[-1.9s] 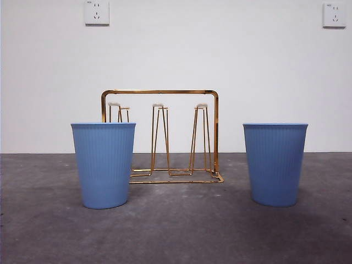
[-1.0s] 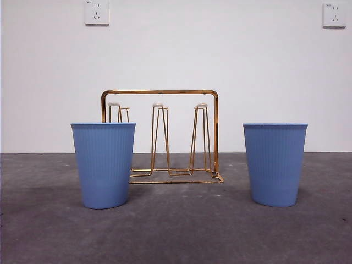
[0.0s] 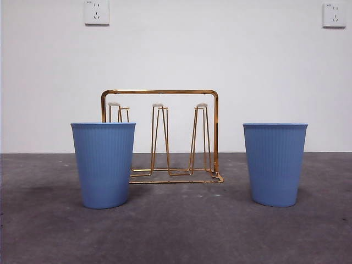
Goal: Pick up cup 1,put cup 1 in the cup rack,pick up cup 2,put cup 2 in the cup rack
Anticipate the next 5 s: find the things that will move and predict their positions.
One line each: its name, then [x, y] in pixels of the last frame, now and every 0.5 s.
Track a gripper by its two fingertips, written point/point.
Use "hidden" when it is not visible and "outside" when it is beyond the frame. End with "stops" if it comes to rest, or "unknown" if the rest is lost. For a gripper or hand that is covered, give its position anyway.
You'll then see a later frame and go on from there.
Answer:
blue ribbed cup: [275, 162] [275, 162] [275, 162] [270, 150] hidden hidden hidden hidden hidden hidden hidden
right gripper: outside [279, 100]/[330, 114] [278, 139]/[311, 148] [291, 138]/[301, 140] outside outside outside outside outside outside outside

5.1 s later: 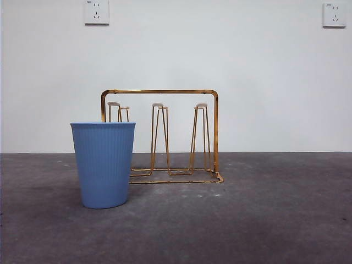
blue ribbed cup: hidden hidden hidden [215, 9] [204, 35] [197, 61] [200, 76] [201, 93] [202, 111] [201, 130] [201, 135]
left gripper: outside outside outside outside outside [184, 55]/[215, 50] [186, 70]/[217, 67] [187, 86]/[218, 84] [189, 103]/[220, 103] [189, 120]/[220, 122] [189, 125]/[219, 127]

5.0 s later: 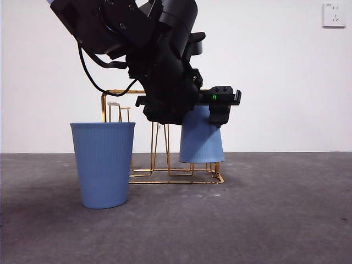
left gripper: [189, 125]/[219, 127] [188, 126]/[220, 128] [181, 139]/[223, 142] [183, 151]/[228, 152] [190, 136]/[237, 131] [205, 123]/[255, 100] [204, 11]/[247, 0] outside outside outside outside
right gripper: outside outside outside outside outside outside outside outside [154, 63]/[178, 74] [125, 114]/[152, 124] [118, 142]/[134, 147]

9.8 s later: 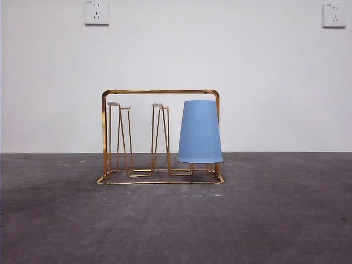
blue ribbed cup: hidden hidden [101, 27] [106, 49] [111, 68] [114, 89] [114, 109] [119, 129] [124, 132] [121, 133] [117, 133]
left gripper: outside outside [90, 16]/[120, 10] [95, 40]/[124, 34] [100, 59]/[129, 55] [104, 81]/[132, 77] [103, 100]/[131, 97] [108, 120]/[136, 118] [112, 123]/[140, 121] [105, 129]/[138, 127] [82, 129]/[127, 125]

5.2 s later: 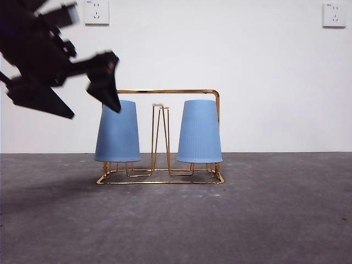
left gripper: [74, 117]/[120, 112] [45, 82]/[93, 63] outside outside outside outside outside outside outside outside outside

